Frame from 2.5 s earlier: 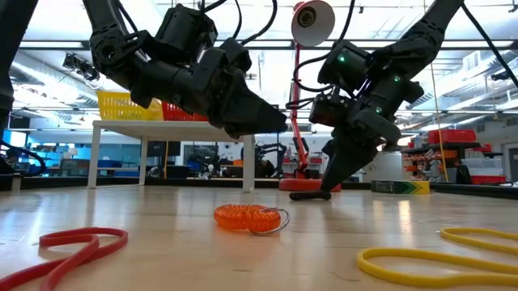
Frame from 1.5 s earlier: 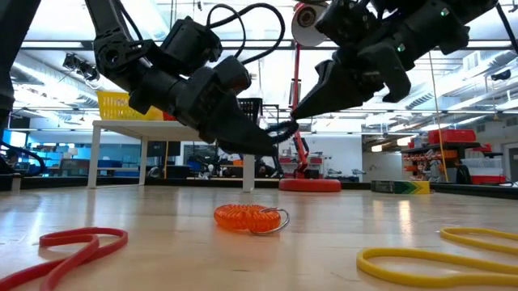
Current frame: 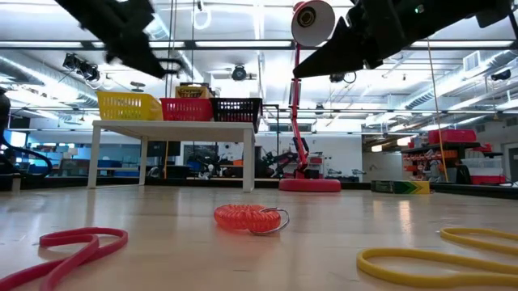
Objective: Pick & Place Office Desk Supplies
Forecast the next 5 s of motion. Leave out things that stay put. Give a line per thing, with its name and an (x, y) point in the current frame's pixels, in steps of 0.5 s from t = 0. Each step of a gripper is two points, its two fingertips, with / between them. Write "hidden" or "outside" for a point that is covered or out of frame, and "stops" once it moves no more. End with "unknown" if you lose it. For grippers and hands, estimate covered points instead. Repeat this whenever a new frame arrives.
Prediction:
black spiral coil keychain: (168, 66) (139, 78) (135, 92) (132, 106) (129, 115) stops
yellow rubber band: (455, 258) (455, 258) (455, 258) (455, 258) (455, 258) (455, 258) (455, 258) (431, 236) (378, 182) (264, 57) (249, 81)
robot's left gripper: (168, 77)/(169, 77) (133, 83)/(134, 83) (134, 98)/(139, 99) (138, 79)/(145, 76) (172, 51)/(172, 50) (168, 48)/(168, 47) (169, 53)/(168, 52) stops
robot's right gripper: (295, 73)/(295, 73) (294, 71)/(294, 71) (293, 70)/(293, 70) (293, 71)/(293, 71) (312, 72)/(312, 72) (379, 94)/(373, 98) outside/(476, 193) outside (347, 138)/(346, 137) (253, 41)/(253, 41) (240, 71)/(240, 71)

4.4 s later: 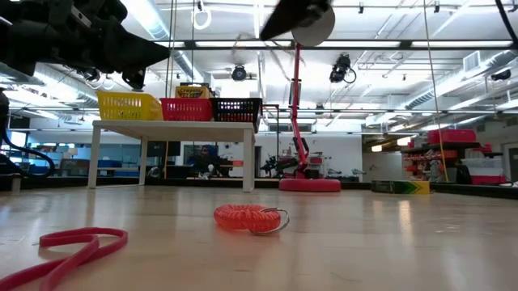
yellow rubber band: (267, 52) (252, 78) (237, 94) hidden hidden hidden hidden hidden hidden hidden hidden
yellow and green Crayola crayon box: (401, 188) (401, 188) (401, 188) (401, 188) (401, 188) (401, 188) (401, 188) (401, 188) (401, 188) (401, 188) (386, 188)
robot's right gripper: (264, 41)/(264, 41) (243, 61)/(243, 61) (237, 82)/(238, 82) (240, 77)/(248, 81) (335, 111)/(335, 111) (396, 153)/(400, 153) (409, 163)/(410, 163) (397, 182)/(397, 182) (363, 182)/(363, 183) (404, 169)/(405, 169) (403, 186)/(403, 186)

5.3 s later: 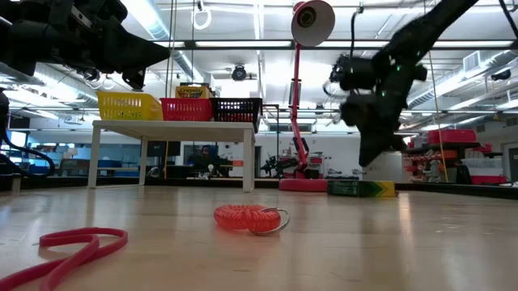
yellow and green Crayola crayon box: (362, 188) (362, 188) (363, 188) (363, 188) (363, 188) (356, 188) (346, 187) (316, 169) stops
robot's left gripper: (169, 52)/(169, 52) (169, 52)/(169, 52) (169, 52)/(169, 52) (169, 52)/(169, 52) (169, 52)/(169, 52) (169, 52)/(169, 52) (169, 52)/(169, 52) (170, 48)/(169, 47) (179, 57)/(179, 55) (194, 66)/(192, 62) (193, 67)/(192, 63)
robot's right gripper: (362, 166)/(363, 166) (402, 170)/(406, 171) (394, 181)/(400, 185) (397, 174)/(404, 177) (392, 184)/(399, 188) (384, 190)/(391, 193) (377, 186)/(378, 186) (343, 146)/(343, 146) (334, 134)/(334, 134) (334, 124)/(341, 130) (328, 149)/(339, 155)

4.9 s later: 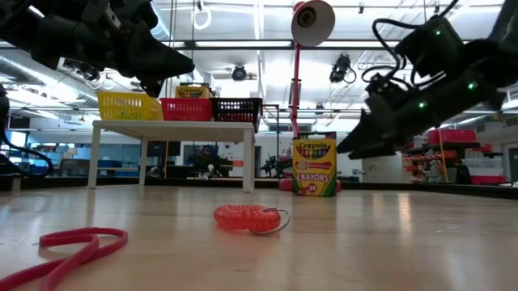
yellow and green Crayola crayon box: (314, 166) (313, 165) (258, 138) (196, 139) (176, 155) (177, 159) (177, 159) (177, 159) (177, 159) (180, 134) (182, 103)
robot's left gripper: (193, 67)/(192, 63) (193, 67)/(192, 63) (182, 62)/(181, 59) (167, 64)/(166, 61) (168, 73)/(167, 70) (172, 76)/(171, 70) (182, 94)/(179, 80) (192, 136)/(186, 130) (184, 146)/(181, 145) (180, 77)/(177, 74) (181, 57)/(178, 56)
robot's right gripper: (337, 151)/(349, 157) (313, 154)/(321, 157) (282, 125)/(285, 129) (187, 126)/(191, 129) (176, 135)/(182, 137) (179, 128)/(191, 134) (255, 102)/(262, 103) (305, 85)/(307, 88) stops

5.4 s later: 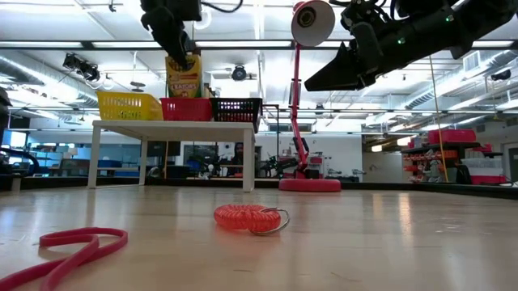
yellow and green Crayola crayon box: (185, 78) (186, 89) (187, 100) (187, 100) (187, 100) hidden hidden hidden (187, 100) stops
orange spiral coil keychain: (250, 219) (250, 219) (250, 219) (250, 219) (250, 219) (250, 219) (254, 220) (239, 177) (186, 39) (157, 43) (139, 84)
robot's left gripper: (188, 67)/(186, 66) (191, 82)/(189, 81) (188, 82)/(183, 82) (191, 26)/(186, 20) (201, 54)/(201, 54) (214, 116)/(207, 111) (248, 214)/(222, 225) (231, 211)/(228, 212) (190, 15)/(189, 14) (137, 48)/(138, 48) (147, 82)/(147, 82)
robot's right gripper: (305, 85)/(307, 87) (305, 85)/(307, 87) (305, 85)/(307, 87) (305, 86)/(306, 89) (291, 112)/(291, 112) (296, 122)/(296, 122) (307, 129)/(307, 130) (306, 126)/(306, 126) stops

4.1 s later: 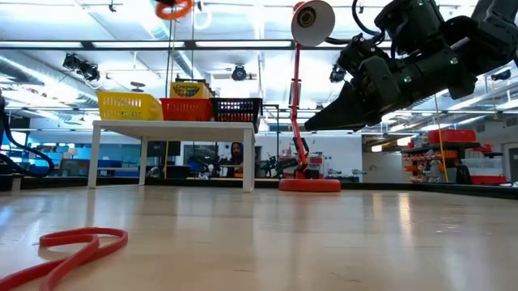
orange spiral coil keychain: (174, 7) (153, 52) (138, 90) hidden hidden hidden hidden hidden hidden hidden hidden
red rubber band: (65, 258) (65, 258) (65, 258) (65, 258) (65, 258) (65, 258) (65, 258) (65, 258) (111, 238) (196, 104) (246, 57)
robot's left gripper: (178, 8)/(178, 7) (133, 54)/(133, 54) (143, 89)/(144, 89) (139, 93)/(144, 91) (146, 47)/(147, 42) (163, 22)/(163, 21) (153, 109)/(132, 98) (155, 190)/(61, 190) (107, 251)/(102, 253) (226, 29)/(226, 29) (234, 53)/(234, 53)

